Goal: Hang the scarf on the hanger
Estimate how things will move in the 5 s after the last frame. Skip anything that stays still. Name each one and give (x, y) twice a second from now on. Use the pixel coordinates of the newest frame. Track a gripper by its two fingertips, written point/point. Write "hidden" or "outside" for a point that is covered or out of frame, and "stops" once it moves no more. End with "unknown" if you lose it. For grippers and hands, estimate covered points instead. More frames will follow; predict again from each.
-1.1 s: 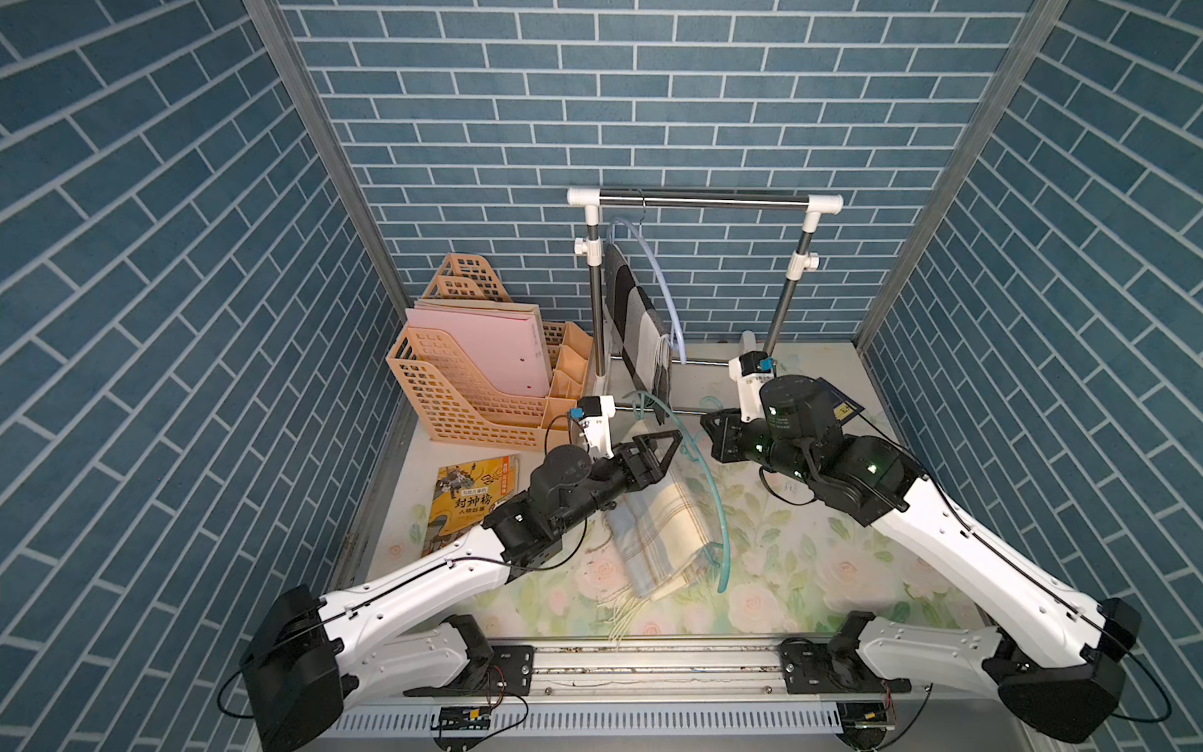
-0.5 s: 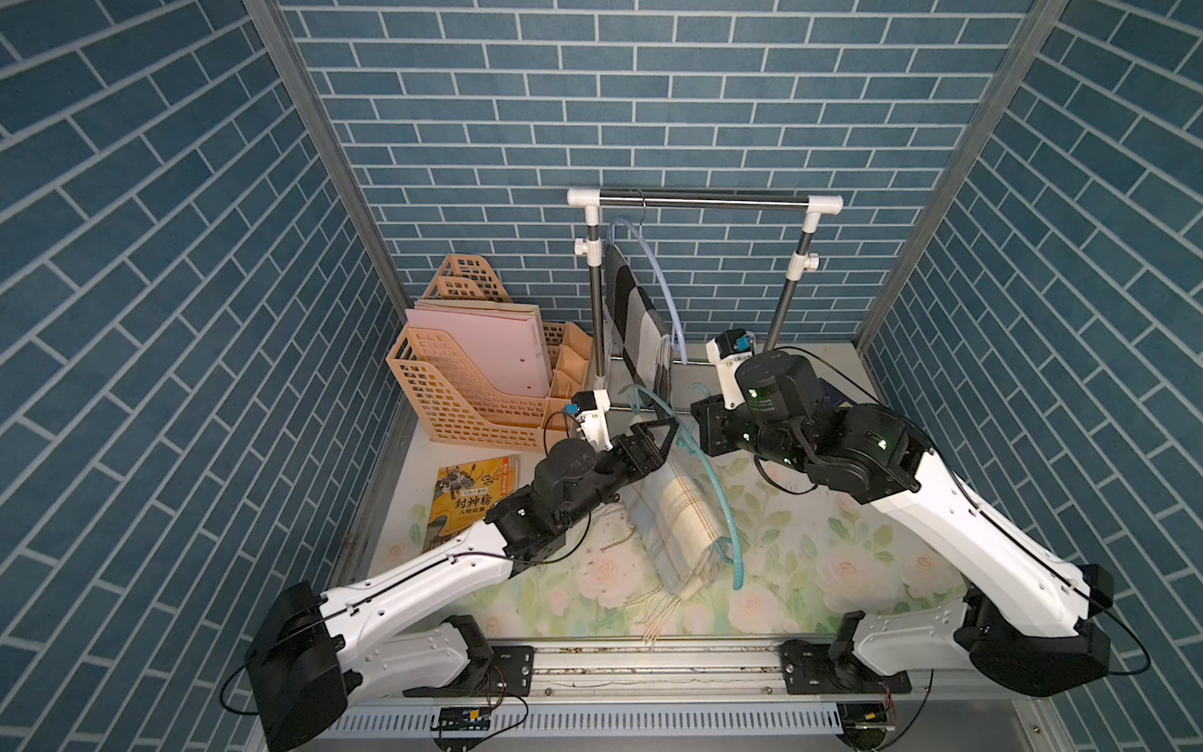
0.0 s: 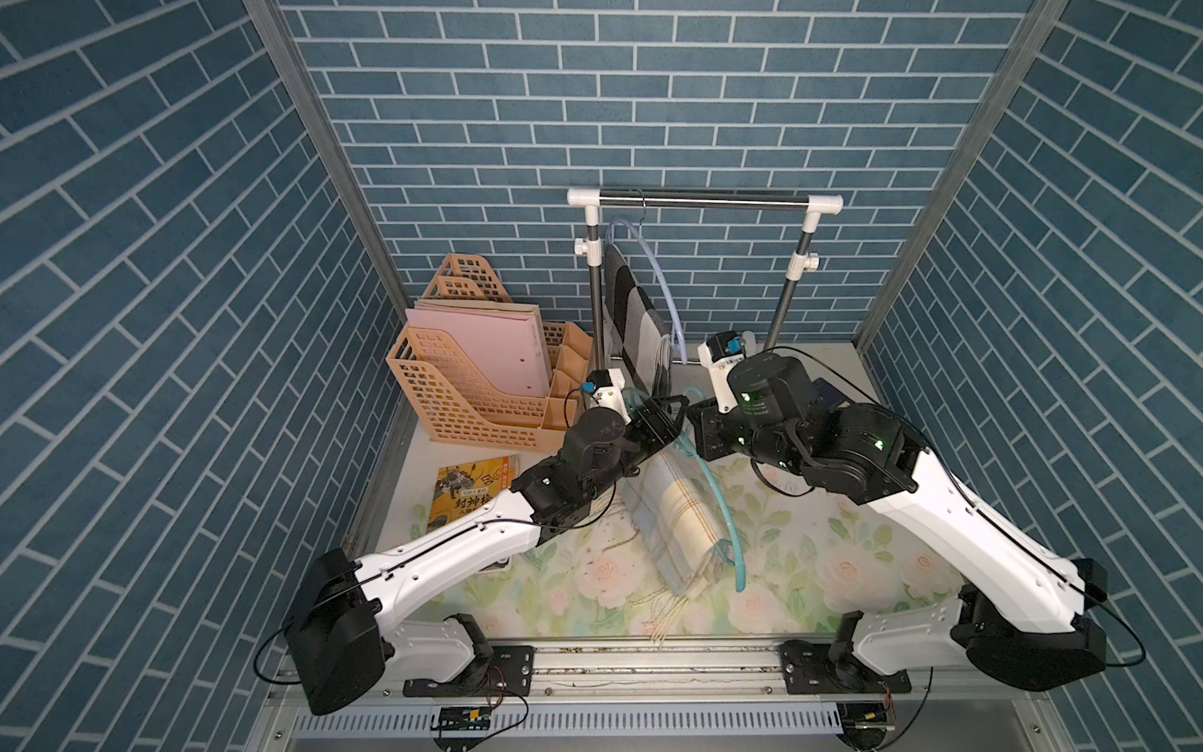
teal hanger: (699, 476) (688, 469) (677, 462) (677, 461) (691, 445) (712, 422) (760, 441) (782, 436) (773, 384) (763, 325) (763, 280)
beige plaid scarf: (675, 517) (666, 505) (658, 494) (656, 493) (672, 486) (696, 475) (731, 489) (756, 476) (748, 430) (736, 376) (733, 325)
robot's left gripper: (668, 413)/(686, 399) (675, 401)/(677, 399) (672, 411)/(673, 408) (670, 405)/(671, 402) (665, 404)/(667, 401) (640, 424)/(660, 394) (614, 430)/(638, 402) (608, 437)/(634, 409) (606, 444)/(632, 418) (597, 441)/(625, 421) (588, 450)/(620, 432)
robot's right gripper: (688, 412)/(691, 411) (683, 423)/(688, 421) (705, 492)/(743, 470) (686, 522)/(704, 509) (690, 510)/(695, 508) (717, 494)/(722, 492) (766, 500)/(771, 498) (789, 494)/(795, 493) (761, 404)/(767, 404) (753, 344)/(758, 345) (750, 305)/(755, 306)

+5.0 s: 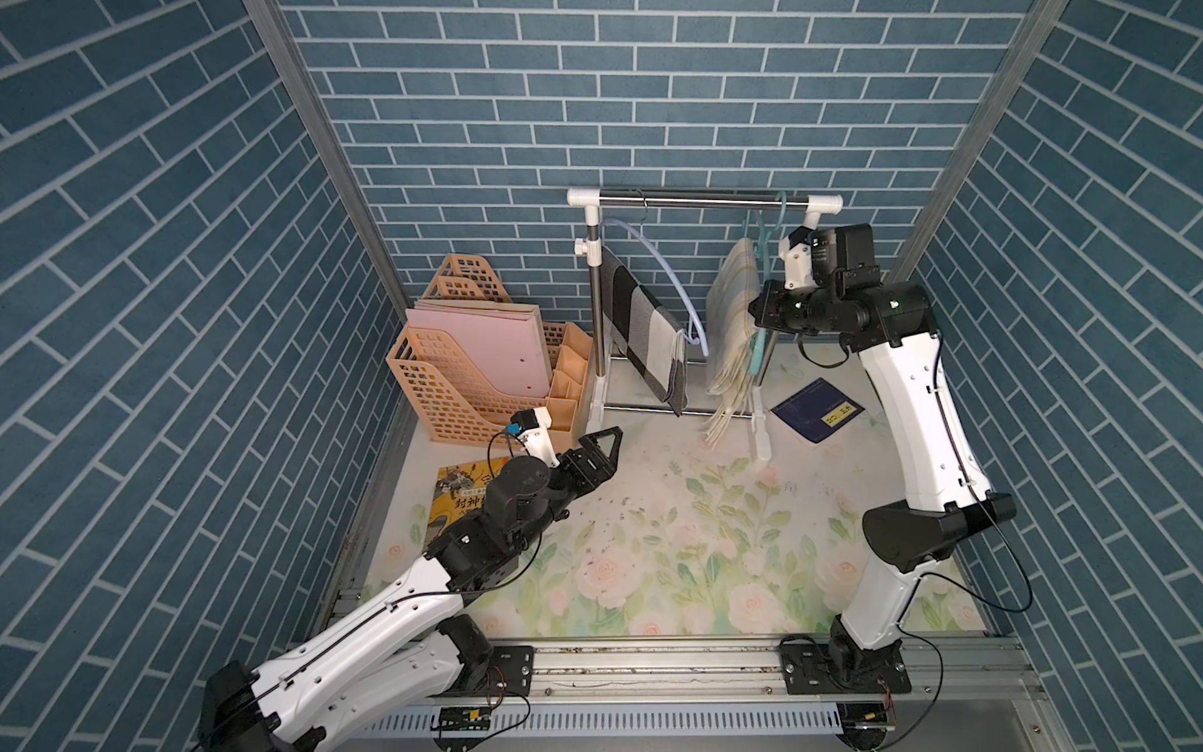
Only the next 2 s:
robot's left gripper: (589, 450)/(620, 431) (584, 453)/(616, 435) (567, 465)/(604, 448) (501, 463)/(550, 445) (476, 464)/(527, 462)
robot's right gripper: (751, 306)/(756, 307) (745, 301)/(749, 302) (740, 301)/(785, 312) (790, 454)/(834, 465) (797, 457)/(850, 464)

